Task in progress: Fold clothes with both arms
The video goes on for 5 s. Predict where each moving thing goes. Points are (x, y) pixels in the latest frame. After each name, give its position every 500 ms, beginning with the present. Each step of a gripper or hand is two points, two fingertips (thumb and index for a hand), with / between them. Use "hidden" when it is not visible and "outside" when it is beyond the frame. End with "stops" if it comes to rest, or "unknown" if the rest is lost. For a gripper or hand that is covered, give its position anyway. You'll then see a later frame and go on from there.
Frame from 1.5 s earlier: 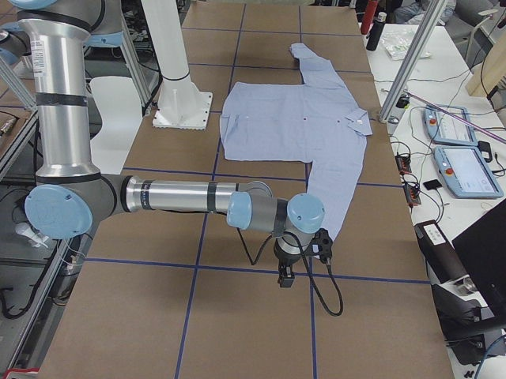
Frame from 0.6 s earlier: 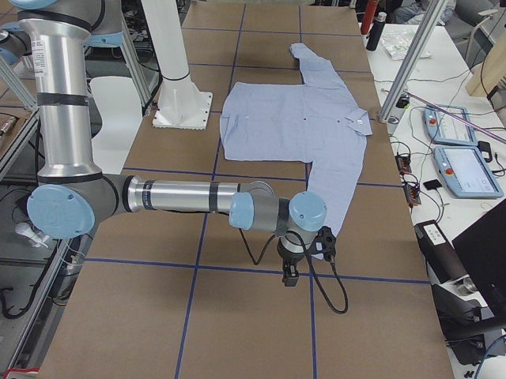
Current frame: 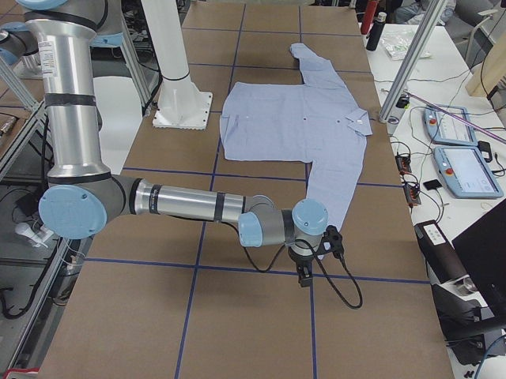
robot's right gripper: (294, 253)/(301, 280) (311, 248)/(318, 272) (317, 232)/(324, 255) (316, 227)/(325, 248) (314, 234)/(325, 255) (315, 240)/(326, 260) (315, 241)/(325, 261) (314, 244)/(322, 262) (314, 247)/(321, 261) (317, 248)/(321, 257) (328, 242)/(329, 243)

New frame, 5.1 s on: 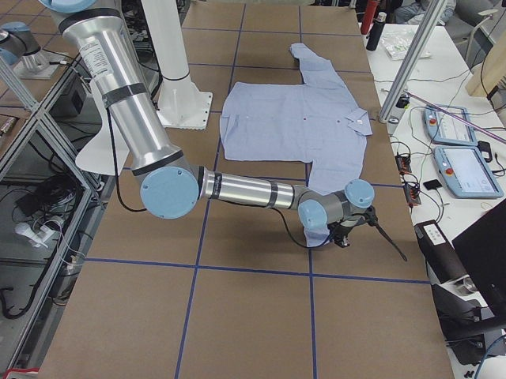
light blue shirt: (303, 132) (303, 131) (302, 129) (301, 126) (300, 122) (300, 120) stops
human hand: outside outside outside outside outside (496, 206)/(493, 203) (493, 207)/(490, 204) (491, 207)/(487, 204) (490, 206)/(485, 203) stops
robot's right gripper: (330, 240)/(331, 240) (332, 227)/(332, 227) (336, 193)/(336, 193) (347, 130)/(347, 131) (347, 93)/(347, 93) (352, 82)/(352, 82) (345, 83)/(346, 83) (338, 85)/(338, 85) (333, 81)/(333, 81) (331, 83)/(331, 83) (330, 92)/(330, 92)

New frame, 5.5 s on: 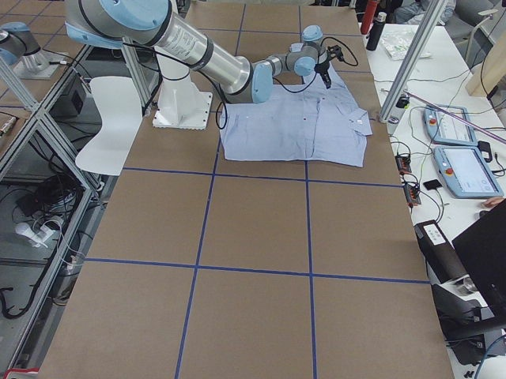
robot's left gripper: outside outside outside/(309, 2) (304, 16)/(307, 22) (299, 34)/(305, 38) (297, 41)/(302, 46) (296, 45)/(300, 49) (299, 47)/(299, 47) (300, 44)/(300, 44) (307, 36)/(307, 36) (317, 36)/(317, 36)
robot's right gripper: (326, 85)/(328, 88) (322, 71)/(326, 84) (314, 75)/(316, 88) (303, 90)/(306, 103) (299, 101)/(304, 115) (297, 102)/(302, 117) (297, 102)/(302, 117) (299, 102)/(303, 117) (297, 104)/(301, 120) (290, 120)/(292, 136) (276, 138)/(278, 154)

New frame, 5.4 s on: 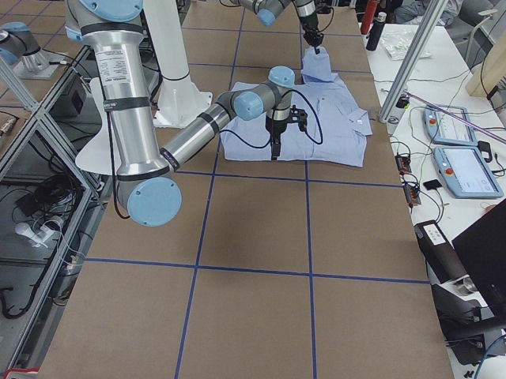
robot's left gripper: (317, 60)/(317, 60) (313, 84)/(313, 84) (316, 94)/(316, 94) (320, 101)/(320, 102) (323, 104)/(323, 104) (324, 108)/(325, 108) (325, 110)/(326, 110) (326, 111)/(326, 111) (320, 116)/(320, 116) (313, 122)/(313, 122) (305, 121)/(303, 125)

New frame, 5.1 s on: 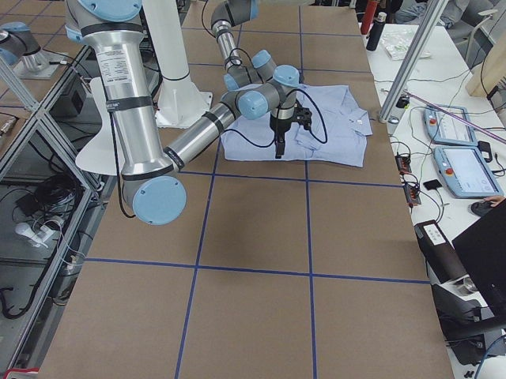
robot's left gripper: (305, 119)/(302, 124) (311, 110)/(308, 115) (305, 94)/(303, 99) (296, 76)/(294, 81) (285, 59)/(283, 65) stops
robot's right gripper: (276, 141)/(278, 157) (278, 135)/(280, 153) (276, 126)/(277, 144) (263, 120)/(263, 137) (245, 126)/(245, 142) (236, 141)/(235, 156) (233, 148)/(231, 160) (228, 151)/(227, 161) (226, 154)/(225, 162) stops

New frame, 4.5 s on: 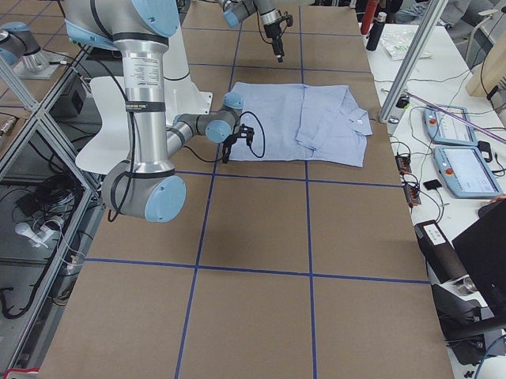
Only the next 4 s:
robot's left gripper: (283, 57)/(281, 63) (283, 57)/(281, 63) (283, 57)/(281, 63) (283, 57)/(281, 63) (282, 58)/(280, 64) (259, 70)/(259, 77) (236, 79)/(236, 86) stops
robot's right gripper: (226, 155)/(225, 163) (225, 155)/(224, 162) (224, 156)/(223, 161) (224, 158)/(224, 159) (222, 152)/(222, 153) (225, 147)/(225, 147) stops

